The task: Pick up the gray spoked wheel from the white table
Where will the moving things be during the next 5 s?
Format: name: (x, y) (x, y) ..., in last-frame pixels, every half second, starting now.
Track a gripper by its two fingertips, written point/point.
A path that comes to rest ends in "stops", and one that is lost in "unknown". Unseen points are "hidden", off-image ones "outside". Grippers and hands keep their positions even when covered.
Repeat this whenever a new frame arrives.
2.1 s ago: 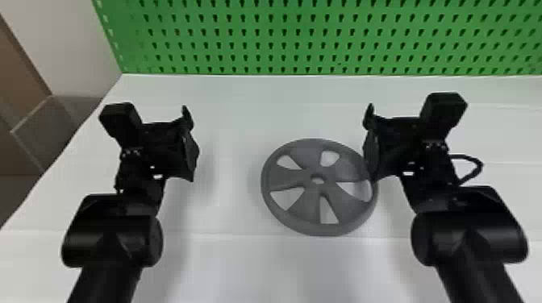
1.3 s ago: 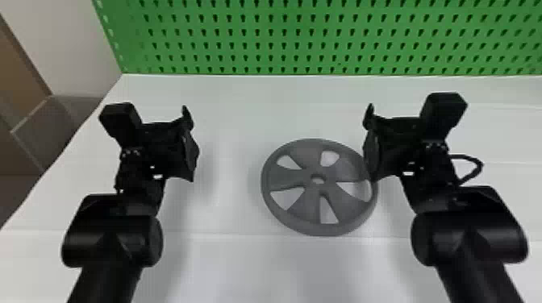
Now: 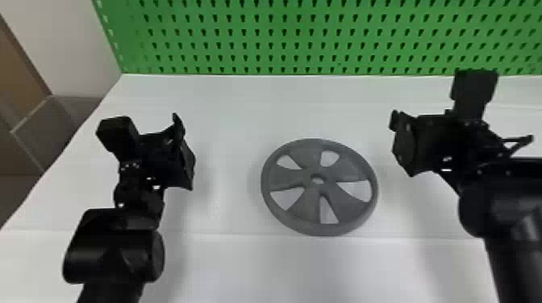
robot's left gripper: (134, 124)/(179, 117) (137, 123)/(182, 118) (140, 121)/(185, 117) (143, 116)/(188, 114) (145, 113)/(190, 112) (148, 111)/(193, 111) stops
robot's right gripper: (396, 115)/(445, 114) (382, 117)/(428, 114) (381, 122)/(424, 121) (385, 120)/(428, 119) (389, 132)/(432, 131) (389, 145)/(431, 144) (391, 148)/(433, 146) (382, 155)/(424, 154) (363, 161)/(402, 160) (346, 163)/(385, 160) (351, 163)/(390, 161)

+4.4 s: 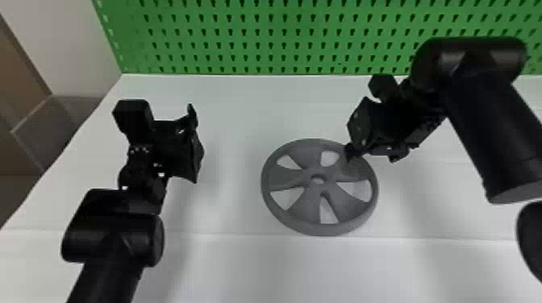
robot's right gripper: (349, 163)/(388, 161) (349, 163)/(388, 161) (355, 162)/(394, 160) (357, 162)/(396, 161) (357, 175)/(396, 173) (351, 190)/(389, 190) (353, 188)/(390, 188) (356, 189)/(392, 189) (361, 192)/(386, 191) (367, 189)/(386, 188) (375, 190)/(378, 189)

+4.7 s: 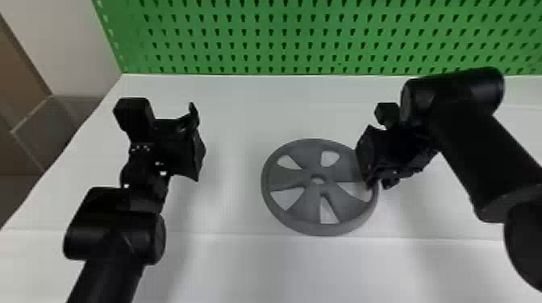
gray spoked wheel: (319, 186) (323, 186) (326, 186) (330, 172) (333, 137) (336, 114) (339, 99) (343, 83) (349, 88) (348, 94) (347, 96)
robot's left gripper: (151, 107)/(196, 107) (151, 107)/(196, 107) (151, 108)/(195, 107) (149, 111)/(193, 110) (141, 113)/(186, 111) (140, 113)/(185, 111) (140, 111)/(185, 109) (139, 110)/(184, 108) (140, 115)/(185, 112) (145, 116)/(189, 115) (149, 114)/(193, 113)
robot's right gripper: (370, 189)/(382, 188) (375, 189)/(379, 189) (377, 186)/(381, 186) (384, 171)/(388, 171) (382, 137)/(386, 138) (385, 113)/(388, 114) (383, 91)/(386, 92) (396, 83)/(400, 84) (406, 96)/(411, 96) (409, 99)/(414, 99) (406, 101)/(411, 102)

